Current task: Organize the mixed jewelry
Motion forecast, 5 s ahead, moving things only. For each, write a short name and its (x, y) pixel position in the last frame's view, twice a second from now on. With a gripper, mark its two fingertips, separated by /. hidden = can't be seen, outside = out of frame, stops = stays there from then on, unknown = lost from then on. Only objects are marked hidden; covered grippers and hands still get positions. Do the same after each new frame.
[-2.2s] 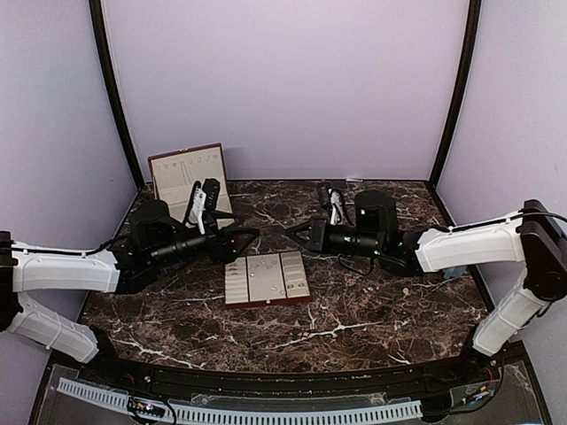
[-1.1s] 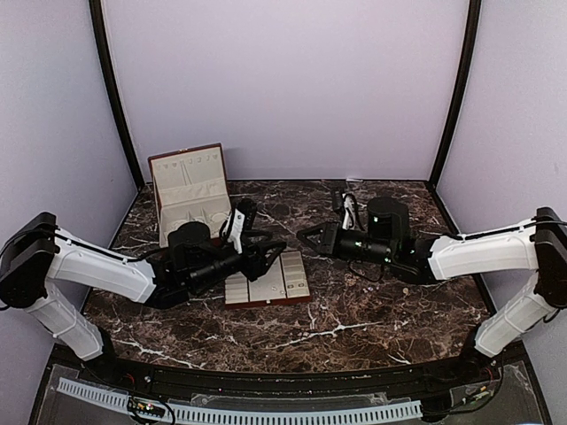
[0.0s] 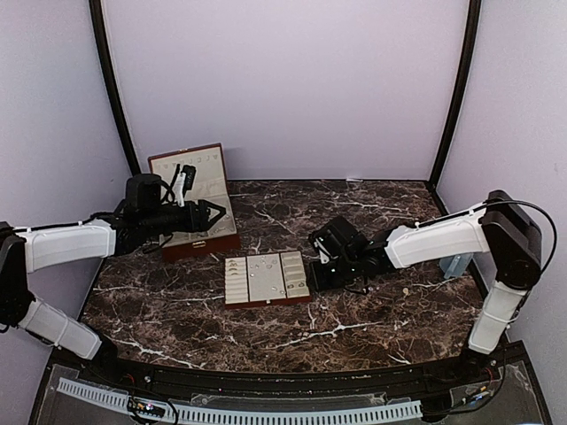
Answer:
beige jewelry tray: (267, 279) (267, 279) (268, 280) (277, 283) (288, 285) stops
small stud earring: (376, 287) (376, 287) (376, 287) (376, 287) (376, 287) (376, 287) (376, 287) (375, 285) (371, 273) (336, 248) (312, 230)
robot's left gripper: (211, 212)/(225, 212) (212, 215)/(227, 215) (212, 216)/(226, 216) (212, 216)/(226, 216) (208, 214)/(222, 215) (198, 201)/(214, 203) (198, 202)/(214, 203) (198, 202)/(214, 203) (193, 201)/(209, 204) (221, 209)/(238, 218) (263, 226)/(277, 232)
robot's right gripper: (308, 283)/(315, 282) (303, 286)/(310, 285) (305, 287)/(310, 285) (325, 276)/(329, 275) (335, 263)/(345, 261) (372, 275)/(380, 275) (376, 280)/(382, 281) (379, 281)/(379, 281) (373, 270)/(374, 270) (340, 246)/(340, 246) (306, 229)/(306, 229)

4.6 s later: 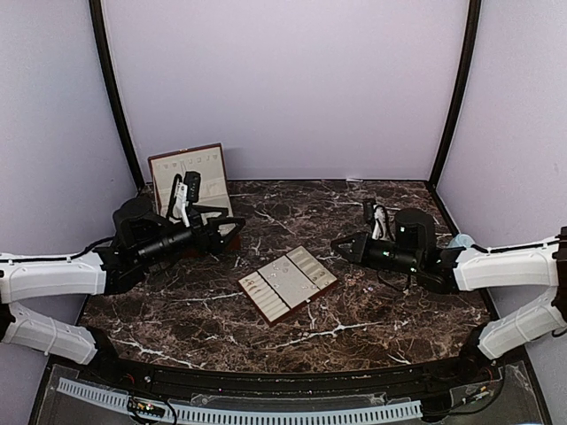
small stud earring: (330, 244) (309, 227) (298, 220) (296, 220) (296, 219) (296, 218) (300, 218) (309, 228) (321, 253) (305, 272) (292, 273)
robot's left gripper: (228, 211)/(244, 220) (266, 225)/(280, 231) (286, 228)/(294, 229) (295, 231)/(299, 231) (298, 231)/(300, 231) (300, 231)/(301, 231) (300, 233)/(301, 233) (284, 242)/(285, 243) (278, 253)/(279, 256) (276, 262)/(276, 265) (279, 269)/(280, 272)
robot's right gripper: (332, 244)/(332, 244) (304, 226)/(305, 226) (296, 221)/(296, 221) (295, 221)/(295, 221) (296, 219)/(296, 219) (296, 219)/(296, 219) (296, 218)/(302, 220) (314, 230)/(324, 230) (318, 254)/(327, 254) (307, 274)/(314, 275) (292, 275)/(296, 276)

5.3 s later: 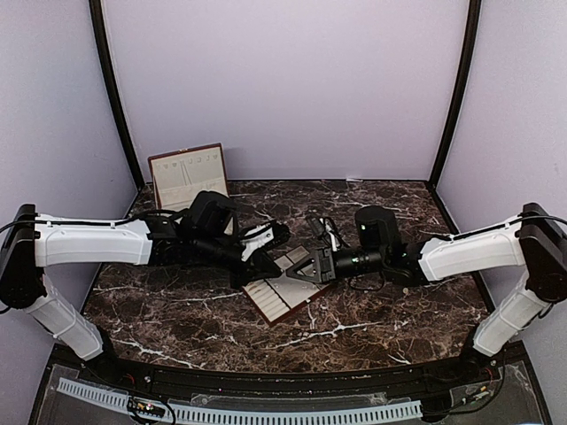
small stud earring: (286, 273) (285, 271) (283, 273) (281, 273) (281, 272) (288, 262) (292, 257) (293, 253) (294, 253) (294, 253) (300, 251)
robot's left gripper: (280, 272)/(280, 274) (281, 274)/(281, 275) (282, 278)/(282, 279) (282, 279)/(282, 279) (281, 277)/(282, 279) (272, 268)/(278, 285) (286, 263)/(294, 274) (292, 263)/(298, 269) (295, 260)/(298, 263) stops
robot's right gripper: (287, 274)/(291, 274) (287, 272)/(291, 272) (284, 273)/(289, 274) (282, 276)/(285, 277) (283, 275)/(284, 275) (292, 262)/(293, 262) (295, 255)/(296, 255) (295, 254)/(296, 254) (295, 254)/(296, 254) (295, 253)/(296, 254) (301, 245)/(308, 246)

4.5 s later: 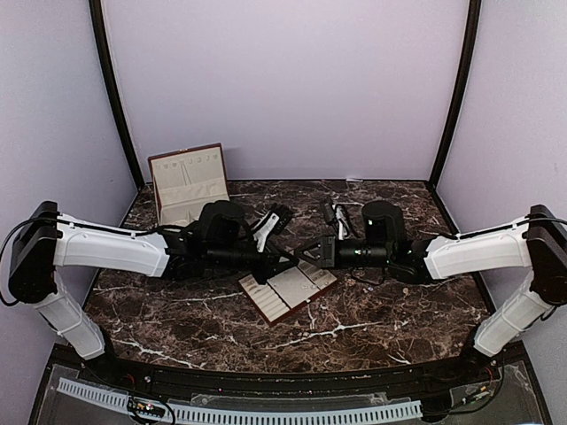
small stud earring: (294, 253) (301, 251) (305, 250) (297, 259) (292, 263) (292, 264) (297, 256) (303, 268) (304, 291) stops
robot's left gripper: (296, 260)/(297, 260) (295, 263)/(295, 263) (294, 269)/(294, 269) (294, 271)/(294, 272) (294, 273)/(294, 273) (294, 273)/(294, 273) (289, 272)/(289, 279) (238, 232)/(248, 239) (217, 211)/(229, 217) stops
robot's right gripper: (295, 253)/(297, 253) (303, 243)/(309, 245) (308, 252)/(311, 253) (297, 263)/(297, 261) (293, 265)/(293, 264) (293, 266)/(293, 265) (297, 258)/(298, 258) (306, 269)/(307, 268) (305, 292)/(307, 291) stops

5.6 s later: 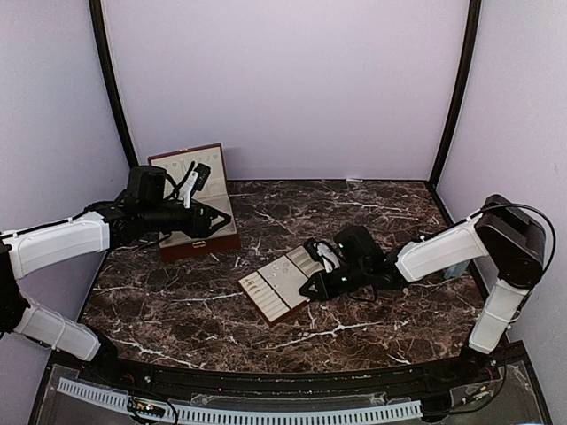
robot's left gripper: (218, 214)/(230, 219) (218, 214)/(230, 219) (218, 214)/(230, 219) (218, 214)/(230, 219) (217, 213)/(229, 218) (216, 210)/(227, 215) (214, 210)/(226, 216) (213, 210)/(225, 216) (213, 210)/(225, 216) (208, 209)/(224, 216) (189, 202)/(210, 206)
robot's right gripper: (301, 292)/(303, 291) (301, 292)/(304, 291) (302, 293)/(304, 292) (301, 293)/(304, 292) (300, 293)/(304, 291) (298, 289)/(305, 287) (299, 285)/(304, 284) (300, 291)/(302, 290) (298, 291)/(301, 291) (301, 269)/(314, 265) (344, 257)/(365, 256)

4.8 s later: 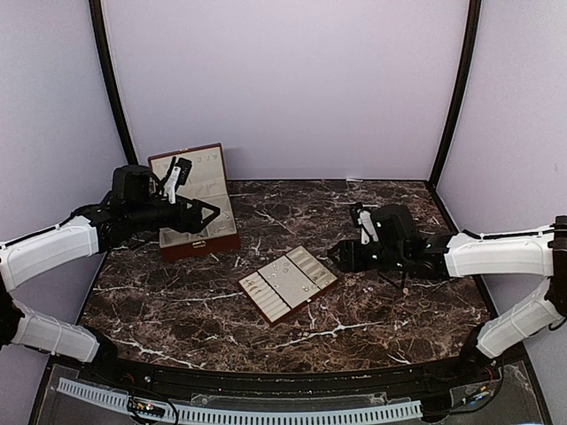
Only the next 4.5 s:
robot's left gripper: (197, 205)/(218, 211) (173, 194)/(196, 194) stops
robot's right gripper: (329, 253)/(350, 251) (359, 269)/(377, 269) (365, 280)/(376, 280) (369, 282)/(374, 282) (367, 284)/(372, 284) (364, 288)/(368, 288) (364, 288)/(370, 288) (365, 288)/(370, 288) (361, 289)/(366, 288) (360, 289)/(364, 287)

